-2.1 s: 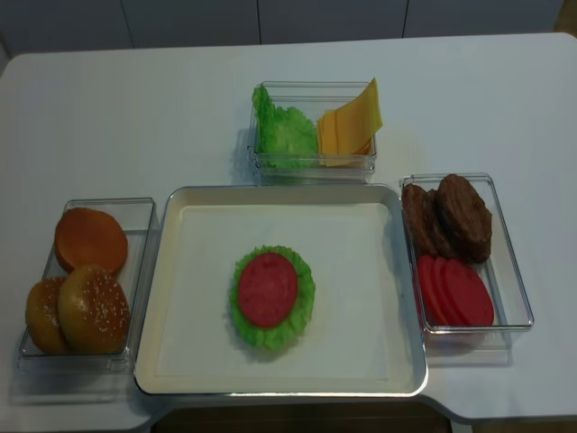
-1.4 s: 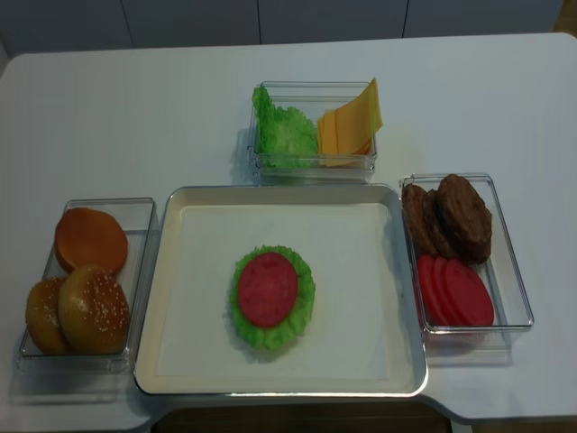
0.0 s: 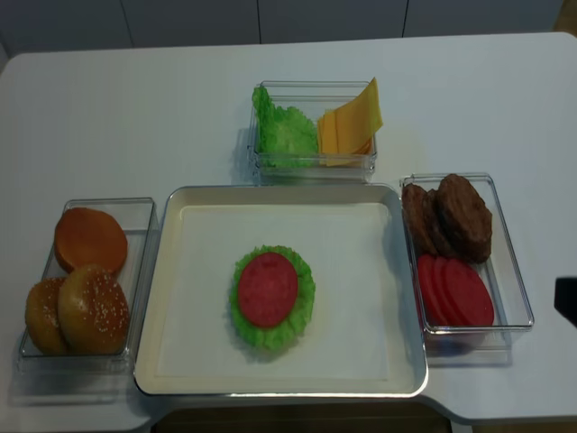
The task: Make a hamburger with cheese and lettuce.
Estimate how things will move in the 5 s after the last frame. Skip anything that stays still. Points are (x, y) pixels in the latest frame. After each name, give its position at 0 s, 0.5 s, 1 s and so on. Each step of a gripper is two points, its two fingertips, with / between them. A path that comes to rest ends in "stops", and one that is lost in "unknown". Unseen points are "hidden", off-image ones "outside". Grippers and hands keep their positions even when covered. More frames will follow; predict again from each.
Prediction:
black robot gripper: outside (497, 188)/(538, 185) (470, 202)/(509, 200) (448, 212)/(484, 209) (441, 210)/(475, 206) (434, 208)/(467, 204) (432, 207)/(464, 203) (434, 209)/(466, 204) (439, 215)/(471, 211) stops

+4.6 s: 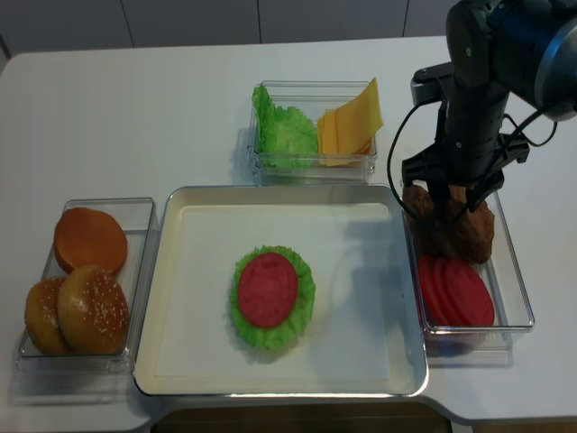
brown meat patty: (466, 218) (466, 218) (466, 218) (466, 217) (465, 211) (463, 199) (458, 186) (449, 179) (436, 175) (401, 194) (360, 229)
black robot gripper: (440, 216)/(472, 212) (440, 216)/(472, 212) (444, 217)/(466, 214) (450, 215)/(462, 212) (453, 204)/(465, 202) (455, 189)/(467, 187) (450, 180)/(463, 178) (444, 172)/(458, 171) (432, 169)/(447, 167) (398, 187)/(412, 185) (355, 221)/(369, 218)

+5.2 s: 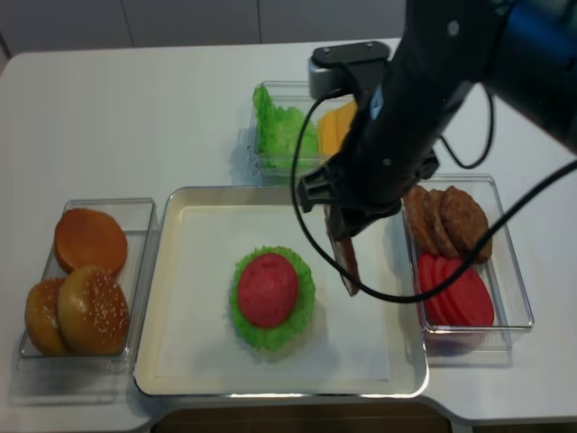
brown meat patty: (342, 247) (319, 248) (305, 252) (296, 244) (286, 226) (281, 228) (277, 230) (278, 234) (282, 242) (281, 253) (282, 253)
black robot gripper: (335, 240)/(349, 236) (312, 241)/(325, 237) (297, 246)/(310, 241) (286, 240)/(301, 234) (274, 225)/(291, 217) (269, 228)/(286, 220) (264, 232)/(281, 223) (264, 237)/(281, 228) (268, 246)/(285, 236) (266, 253)/(284, 244) (266, 253)/(284, 244)

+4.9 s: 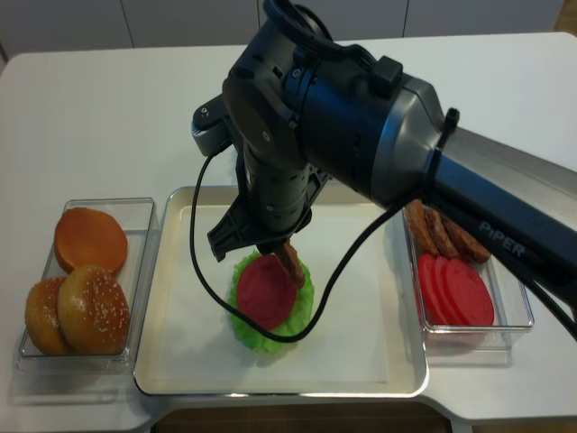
brown meat patty: (281, 253) (283, 249) (282, 253) (285, 248) (291, 266) (290, 268) (287, 272) (272, 285) stops
black robot gripper: (266, 253)/(284, 244) (269, 251)/(287, 241) (266, 253)/(284, 244) (270, 250)/(288, 240) (274, 267)/(292, 258) (272, 268)/(291, 259) (265, 272)/(296, 255) (259, 272)/(303, 245) (250, 265)/(314, 229) (296, 218)/(377, 181) (403, 130)/(495, 105)

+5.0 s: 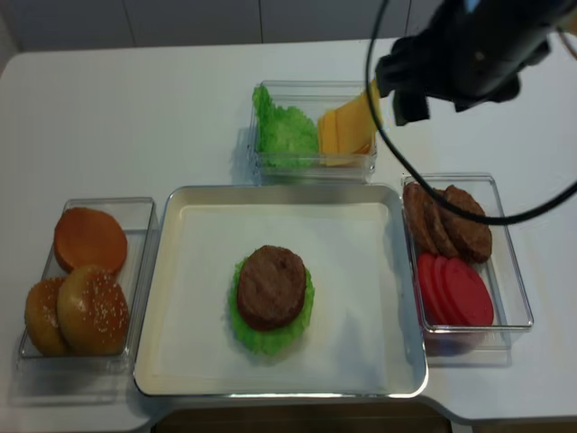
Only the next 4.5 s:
black robot gripper: (412, 123)/(505, 99) (503, 182)/(550, 167) (557, 218)/(575, 207) outside outside outside outside outside outside outside

